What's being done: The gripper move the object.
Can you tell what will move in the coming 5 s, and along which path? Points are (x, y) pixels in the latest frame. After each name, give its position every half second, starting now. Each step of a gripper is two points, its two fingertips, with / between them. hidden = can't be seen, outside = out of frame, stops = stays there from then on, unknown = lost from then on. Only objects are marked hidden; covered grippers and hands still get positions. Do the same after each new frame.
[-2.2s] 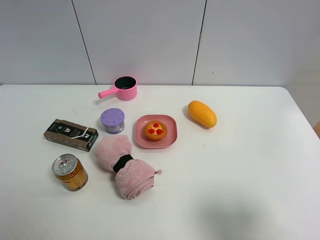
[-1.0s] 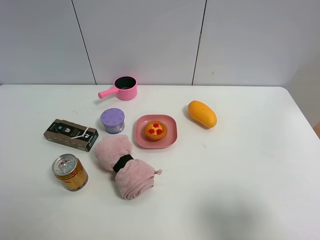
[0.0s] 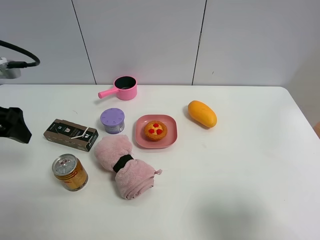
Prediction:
gold drink can: (70, 173) (70, 173) (70, 173) (70, 173) (70, 172) (70, 172) (66, 168) (68, 129) (119, 121) (182, 137) (196, 145)
black robot gripper: (27, 142)/(0, 139) (51, 141)/(9, 139) (76, 158)/(55, 158) (77, 168)/(75, 152) (78, 172)/(74, 157) (79, 177)/(73, 162) (76, 174)/(69, 160) (78, 134)/(69, 122) (129, 129)/(118, 115) (192, 150)/(179, 134) (205, 157)/(191, 140)

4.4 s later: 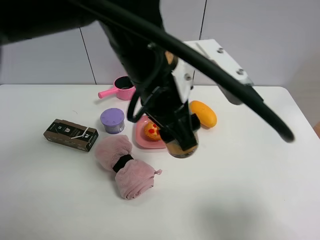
gold drink can: (179, 136) (193, 143) (207, 151) (204, 155) (200, 160) (198, 164) stops
black robot gripper: (190, 149)/(176, 133) (202, 155)/(189, 139) (215, 162)/(202, 145) (210, 167)/(199, 149) (205, 172)/(197, 153) (204, 162)/(196, 145) (218, 92)/(200, 87) (178, 20)/(157, 16) outside outside outside

